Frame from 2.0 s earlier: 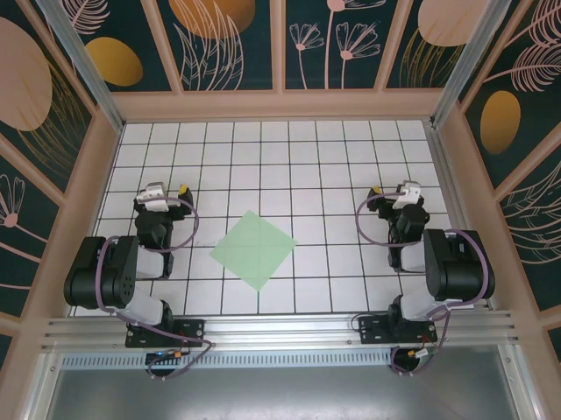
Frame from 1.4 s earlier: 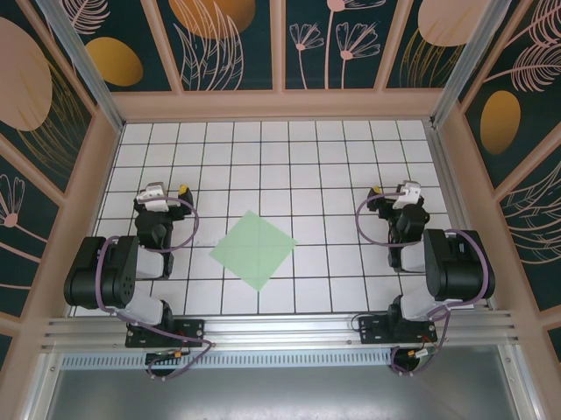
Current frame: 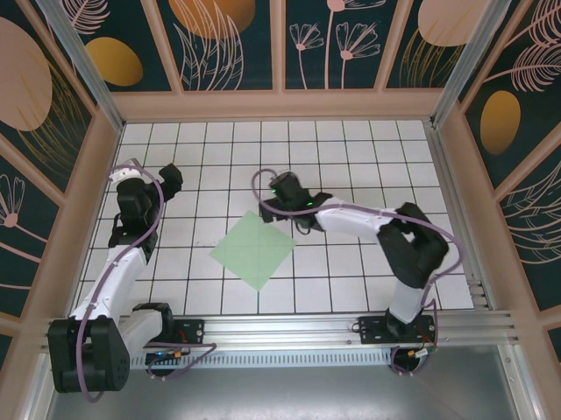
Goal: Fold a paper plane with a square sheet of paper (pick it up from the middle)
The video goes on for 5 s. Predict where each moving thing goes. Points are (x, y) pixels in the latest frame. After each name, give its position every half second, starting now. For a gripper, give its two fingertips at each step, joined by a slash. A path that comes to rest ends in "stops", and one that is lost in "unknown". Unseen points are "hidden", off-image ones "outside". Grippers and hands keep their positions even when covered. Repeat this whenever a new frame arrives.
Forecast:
light green paper sheet: (253, 250) (260, 243) (289, 228) (306, 220) (306, 219) (305, 219) (302, 217) (288, 209) (286, 211) (283, 211) (281, 212)
robot's left gripper: (143, 183)/(169, 167) (146, 187)/(172, 172) (148, 188)/(174, 173) (152, 189)/(177, 175) (152, 190)/(178, 175) (154, 190)/(179, 176) (161, 192)/(185, 178) (201, 205)/(217, 193) (248, 224)/(260, 212) (264, 218)/(268, 209) (267, 209)/(268, 207)
robot's right gripper: (269, 207)/(297, 198) (259, 225)/(284, 211) (312, 202)/(340, 198) (297, 208)/(325, 203) (294, 221)/(320, 213) (298, 220)/(320, 213) (298, 216)/(310, 214) (280, 200)/(287, 201) (288, 207)/(294, 211) (284, 203)/(289, 209) (284, 205)/(288, 211)

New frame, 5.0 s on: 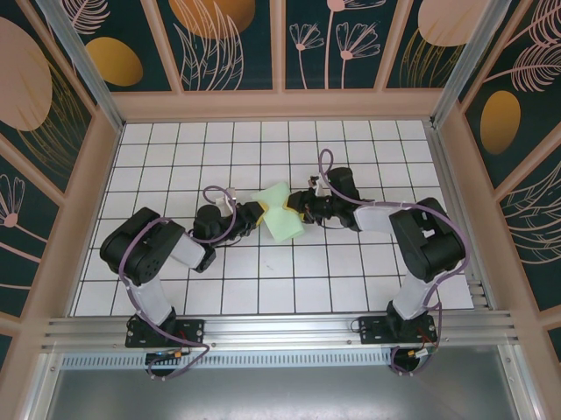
light green paper sheet: (281, 212) (286, 220) (290, 220) (293, 226) stops
robot's left gripper: (267, 209)/(268, 207) (269, 209)/(269, 209) (278, 209)/(278, 209) (286, 217)/(287, 216) (284, 219)/(284, 219) (278, 220)/(284, 216) (265, 214)/(273, 208) (263, 215)/(272, 209) (259, 212)/(268, 206) (260, 214)/(270, 208) (268, 219)/(276, 214)
robot's right gripper: (284, 205)/(288, 211) (289, 215)/(299, 222) (295, 216)/(309, 222) (301, 216)/(316, 220) (297, 222)/(309, 223) stops

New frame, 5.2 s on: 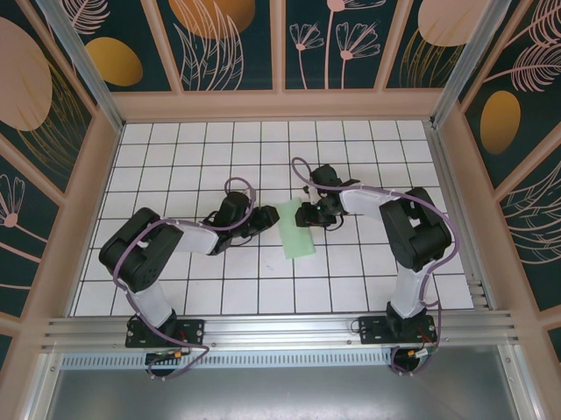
robot's left gripper: (271, 219)/(278, 215) (282, 218)/(286, 216) (283, 221)/(286, 219) stops
robot's right gripper: (300, 225)/(310, 225) (300, 225)/(310, 225) (300, 225)/(310, 225) (300, 225)/(310, 225) (300, 225)/(310, 225) (300, 226)/(310, 225) (300, 226)/(310, 225) (298, 224)/(309, 223) (296, 213)/(302, 213) (295, 221)/(299, 221) (301, 222)/(303, 223)

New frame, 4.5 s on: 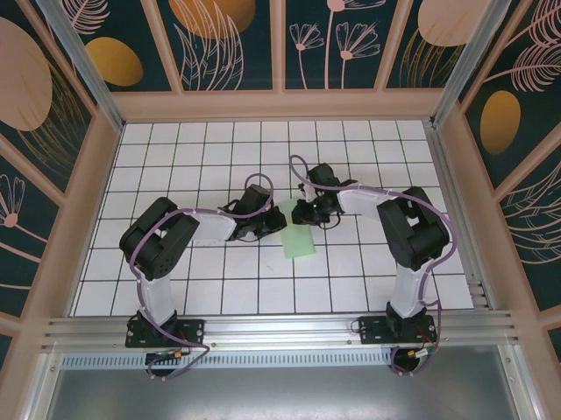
robot's right gripper: (295, 221)/(299, 221) (301, 222)/(303, 223) (306, 234)/(308, 235) (302, 233)/(304, 233) (305, 244)/(308, 244) (307, 251)/(309, 251) (304, 209)/(307, 210) (300, 208)/(302, 209) (300, 203)/(302, 204) stops

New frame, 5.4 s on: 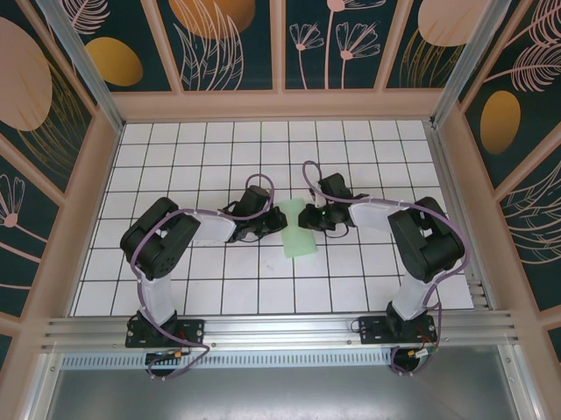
light green paper sheet: (295, 228) (287, 234) (281, 238) stops
robot's right gripper: (300, 223)/(303, 224) (291, 236)/(295, 236) (290, 231)/(293, 231) (293, 233)/(295, 233) (292, 233)/(295, 234) (293, 237)/(295, 237) (294, 246)/(296, 247) (289, 250)/(291, 251) (291, 256)/(293, 256) (294, 265)/(296, 265) (292, 240)/(294, 240)

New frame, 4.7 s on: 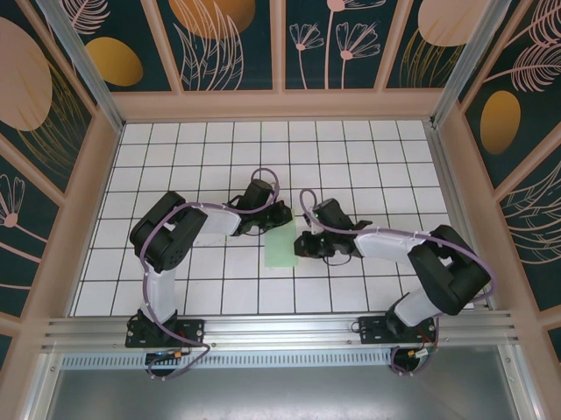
robot's left gripper: (289, 217)/(290, 217) (289, 217)/(290, 217) (289, 217)/(290, 216) (284, 211)/(288, 209) (266, 216)/(270, 214) (273, 229)/(277, 228) (291, 250)/(292, 250) (291, 257)/(291, 257) stops
robot's right gripper: (295, 251)/(298, 251) (290, 243)/(292, 243) (295, 261)/(297, 262) (308, 234)/(312, 235) (284, 214)/(287, 215) (291, 213)/(294, 214) (301, 215)/(303, 216) (299, 239)/(299, 239) (299, 240)/(299, 240) (304, 233)/(304, 233) (309, 223)/(309, 223)

